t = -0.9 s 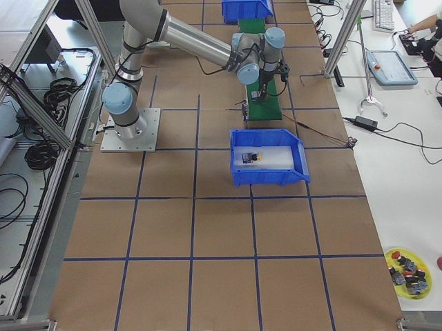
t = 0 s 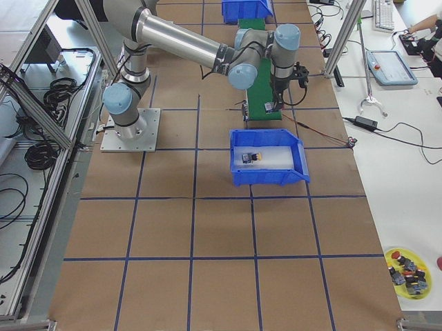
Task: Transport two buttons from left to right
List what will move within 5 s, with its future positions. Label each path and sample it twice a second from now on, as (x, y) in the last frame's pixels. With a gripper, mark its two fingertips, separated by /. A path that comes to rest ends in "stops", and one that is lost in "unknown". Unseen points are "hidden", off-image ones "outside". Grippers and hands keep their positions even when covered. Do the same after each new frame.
red-capped push button: (274, 107) (277, 129) (281, 151) (279, 157) stops
robot's right gripper: (274, 103)/(275, 110) (287, 133)/(289, 141) (287, 153)/(288, 161) (278, 155)/(279, 163) (277, 154)/(278, 163) (280, 146)/(281, 164) (287, 133)/(288, 152) (288, 83)/(294, 98) (264, 49)/(267, 64) (236, 45)/(237, 59) (236, 43)/(238, 57)

